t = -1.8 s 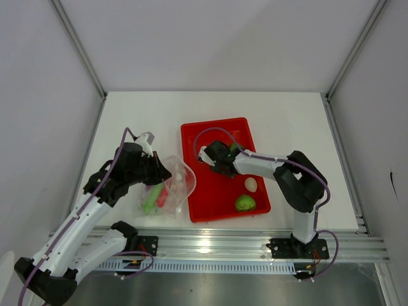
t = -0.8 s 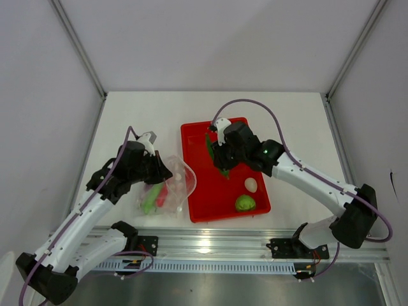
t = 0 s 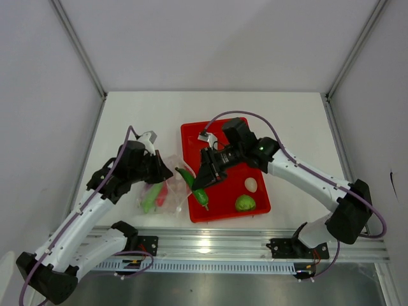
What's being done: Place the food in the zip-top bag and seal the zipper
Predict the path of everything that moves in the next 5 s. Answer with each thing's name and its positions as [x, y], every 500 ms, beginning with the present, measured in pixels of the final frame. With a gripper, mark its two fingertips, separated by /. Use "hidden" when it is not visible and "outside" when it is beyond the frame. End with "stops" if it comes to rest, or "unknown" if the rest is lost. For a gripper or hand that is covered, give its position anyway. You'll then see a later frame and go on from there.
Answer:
long green chili pepper: [194, 188] [189, 183] [180, 180] [169, 194] stops
green bell pepper: hidden hidden hidden [239, 151] [239, 151] hidden hidden hidden hidden hidden [230, 145]
robot's right gripper: [193, 188]/[196, 189] [187, 183]/[190, 184] [178, 177]/[182, 179] [167, 187]/[174, 187] [169, 187]/[180, 187] [200, 171]/[212, 169] [232, 162]/[247, 152] [236, 163]/[245, 149] [237, 157]/[245, 142] [232, 155]/[238, 143] [229, 150]/[239, 140]

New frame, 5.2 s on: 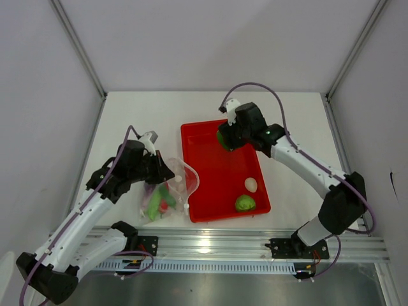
green bell pepper: [227, 139] [201, 167] [188, 183] [183, 181] [174, 191] [171, 194] stops
round light-green cabbage: [245, 203] [245, 203] [245, 203] [245, 203] [246, 203] [246, 203] [246, 203] [246, 203] [246, 203] [246, 203] [237, 193]
robot's right gripper: [226, 142]/[238, 134] [200, 167]/[211, 166] [187, 181]/[198, 183] [181, 179]/[193, 181] [169, 188]/[187, 191] [186, 178]/[207, 177] [234, 164]/[258, 162] [235, 183]/[257, 178] [234, 201]/[255, 195] [234, 207]/[255, 202] [236, 207]/[254, 203]

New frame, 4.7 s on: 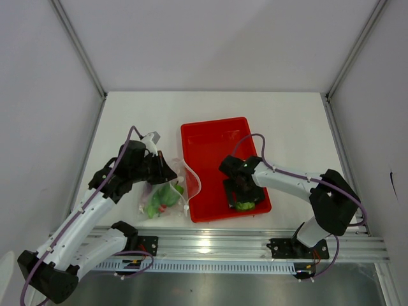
clear zip-top bag: [168, 189] [168, 189] [168, 189] [167, 190] [163, 192] [162, 193] [165, 192] [166, 191] [166, 192] [169, 186] [174, 175]
round light-green cabbage: [245, 203] [229, 184] [210, 172] [188, 183] [184, 187] [181, 190] [183, 189] [184, 187] [184, 188] [179, 181] [168, 164]
robot's left gripper: [176, 175]/[176, 175] [176, 175]/[176, 175] [176, 175]/[176, 175] [176, 176]/[176, 176] [173, 175]/[173, 175] [173, 176]/[173, 176] [174, 175]/[174, 175] [174, 174]/[174, 174] [174, 175]/[174, 175] [172, 175]/[172, 175] [166, 171]/[166, 171]
robot's right gripper: [235, 208]/[255, 203] [233, 192]/[251, 189] [203, 174]/[218, 173] [179, 184]/[191, 182] [168, 192]/[180, 187] [171, 191]/[186, 184] [183, 182]/[200, 175] [198, 182]/[209, 179] [193, 187]/[198, 185] [191, 180]/[191, 180] [179, 164]/[179, 164]

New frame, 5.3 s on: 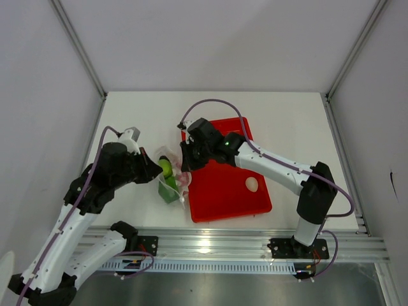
round light-green cabbage: [164, 168] [162, 182] [163, 183] [164, 183] [164, 184] [164, 183] [164, 182] [165, 181] [166, 179] [170, 173] [171, 173]
white egg: [251, 184] [251, 184] [251, 184] [251, 184] [251, 184] [251, 184] [251, 184] [251, 184] hidden [201, 170] [193, 173]
robot's left gripper: [162, 169]/[162, 169] [164, 168]/[164, 168] [167, 169]/[167, 169] [168, 170]/[168, 170] [169, 171]/[169, 171] [169, 172]/[169, 172] [169, 172]/[169, 172] stops
robot's right gripper: [182, 170]/[182, 170] [186, 166]/[199, 159] [226, 158]/[248, 151] [238, 178]/[253, 173] [242, 182]/[256, 177] [242, 183]/[255, 178] [246, 183]/[256, 179] [247, 183]/[256, 179] [235, 168]/[246, 166] [201, 162]/[210, 160] [182, 169]/[191, 167]

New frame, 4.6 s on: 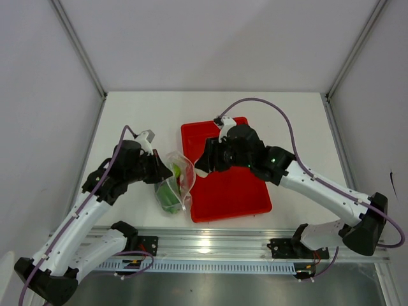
clear zip-top bag: [175, 183] [175, 184] [175, 184] [175, 184] [174, 184] [171, 178] [167, 178] [163, 179] [161, 179] [159, 180] [157, 182]
round light-green cabbage: [171, 172] [171, 173] [171, 173] [171, 173] [170, 172] [163, 168] [159, 170] [155, 172] [154, 173] [152, 175] [147, 185]
white egg: [201, 170] [191, 173] [181, 176] [179, 177] [178, 179] [171, 173] [176, 181] [180, 188] [180, 190] [178, 190] [177, 186]
robot's left gripper: [172, 173]/[172, 173] [172, 173]/[172, 173] [172, 173]/[172, 173] [172, 173]/[172, 173] [171, 174]/[171, 174] [167, 176]/[167, 176] [160, 177]/[160, 177] [152, 176]/[152, 176] stops
robot's right gripper: [197, 164]/[206, 162] [179, 170]/[190, 167] [174, 167]/[193, 162] [189, 167]/[206, 162] [188, 172]/[191, 171] [168, 161]/[168, 161] [161, 173]/[176, 164] [182, 188]/[197, 172] [181, 214]/[191, 196] [180, 204]/[182, 202] [182, 191]/[182, 191]

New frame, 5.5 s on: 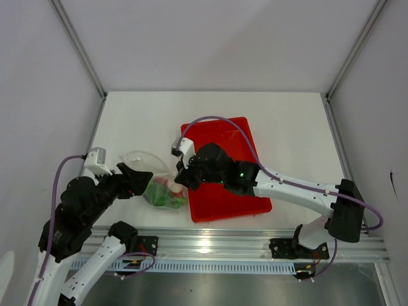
clear zip-top bag: [157, 181] [159, 184] [161, 185] [161, 184] [161, 184] [161, 185] [161, 185] [161, 186] [161, 186] [161, 187] [159, 190]
robot's left gripper: [135, 174]/[151, 172] [165, 168]/[173, 178] [173, 168]/[179, 178] [180, 174]/[182, 179] [181, 171]/[185, 179] [178, 166]/[183, 174] [183, 174]/[185, 177] [181, 170]/[186, 179] [182, 174]/[184, 178] [181, 176]/[181, 176] [166, 172]/[166, 172]
robot's right gripper: [175, 179]/[175, 179] [174, 184]/[174, 184] [176, 186]/[176, 186] [181, 182]/[181, 182] [180, 182]/[180, 182] [179, 184]/[179, 184] [181, 186]/[181, 186] [181, 186]/[181, 186] [182, 185]/[182, 185] [182, 184]/[182, 184] [181, 179]/[181, 179]

